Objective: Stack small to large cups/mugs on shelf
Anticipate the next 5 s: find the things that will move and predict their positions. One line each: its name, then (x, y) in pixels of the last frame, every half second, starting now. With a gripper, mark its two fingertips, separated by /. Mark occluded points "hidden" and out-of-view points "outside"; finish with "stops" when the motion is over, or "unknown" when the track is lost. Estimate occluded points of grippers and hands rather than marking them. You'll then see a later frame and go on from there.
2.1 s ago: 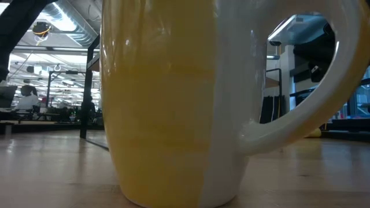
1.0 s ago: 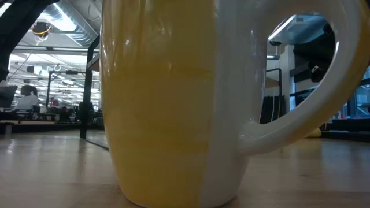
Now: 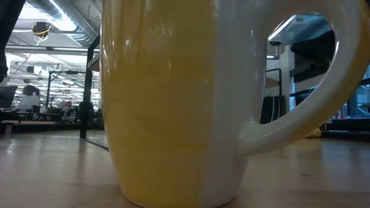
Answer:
yellow and white mug: (198, 90) (198, 90) (198, 90) (198, 90) (198, 90) (198, 90) (198, 90) (198, 90) (198, 90) (198, 90) (225, 90)
robot's left gripper: outside outside outside outside outside outside outside outside outside outside (106, 63)/(106, 63)
robot's right gripper: (281, 45)/(280, 46) (281, 46)/(280, 47) (281, 43)/(280, 44) (292, 22)/(290, 24) outside outside outside outside outside outside outside

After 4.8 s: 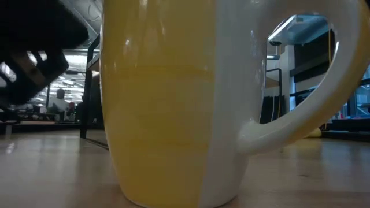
yellow and white mug: (198, 90) (255, 89) (271, 91) (271, 91) (271, 91) (271, 91) (271, 91) (271, 91) (286, 84) (288, 36) (229, 9)
robot's left gripper: (72, 41)/(72, 41) (161, 62)/(161, 62) outside outside outside outside outside outside outside outside outside
robot's right gripper: outside outside outside outside outside outside (238, 23)/(246, 50) (230, 68)/(239, 86) (240, 77)/(242, 81) (250, 28)/(250, 30) (226, 2)/(227, 3)

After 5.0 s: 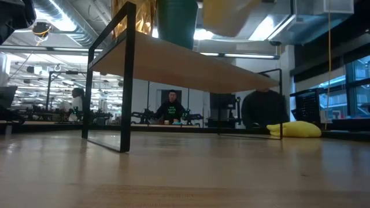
yellow and white mug: (229, 9) (226, 21) (223, 32) (221, 42) (217, 44) (223, 43) (221, 43) (218, 45) stops
robot's right gripper: (226, 2)/(227, 3) (231, 33)/(232, 33) (222, 37)/(223, 38) (209, 51)/(209, 51) (207, 47)/(207, 48) (210, 48)/(210, 49) (209, 50)/(210, 50) (207, 49)/(207, 50) (206, 48)/(208, 51) (206, 46)/(207, 50) (206, 44)/(207, 49)

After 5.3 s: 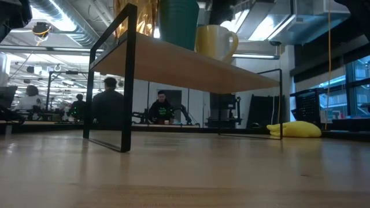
robot's right gripper: (203, 25)/(205, 30) (219, 46)/(219, 47) (243, 7)/(244, 9) outside outside outside outside outside outside outside outside

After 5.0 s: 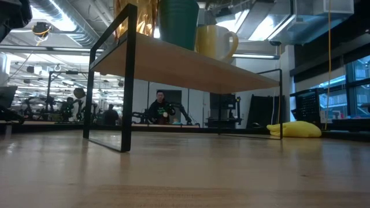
red and white patterned mug: hidden hidden hidden (353, 110) (349, 110) (349, 110) (349, 98) (349, 84) (319, 65) (269, 43) (246, 54)
robot's right gripper: outside outside (328, 95)/(323, 96) (304, 82)/(299, 84) (292, 56)/(292, 59) (332, 67)/(337, 72) (341, 85)/(346, 89) (341, 86)/(342, 87) (297, 35)/(298, 36) (264, 38)/(265, 39) (240, 55)/(241, 55)

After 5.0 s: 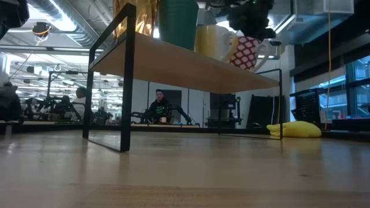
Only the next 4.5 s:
robot's right gripper: (240, 55)/(241, 55) (239, 51)/(239, 51) (237, 58)/(238, 58) (234, 58)/(236, 59) (228, 45)/(231, 47) (230, 2)/(232, 5) outside outside outside outside

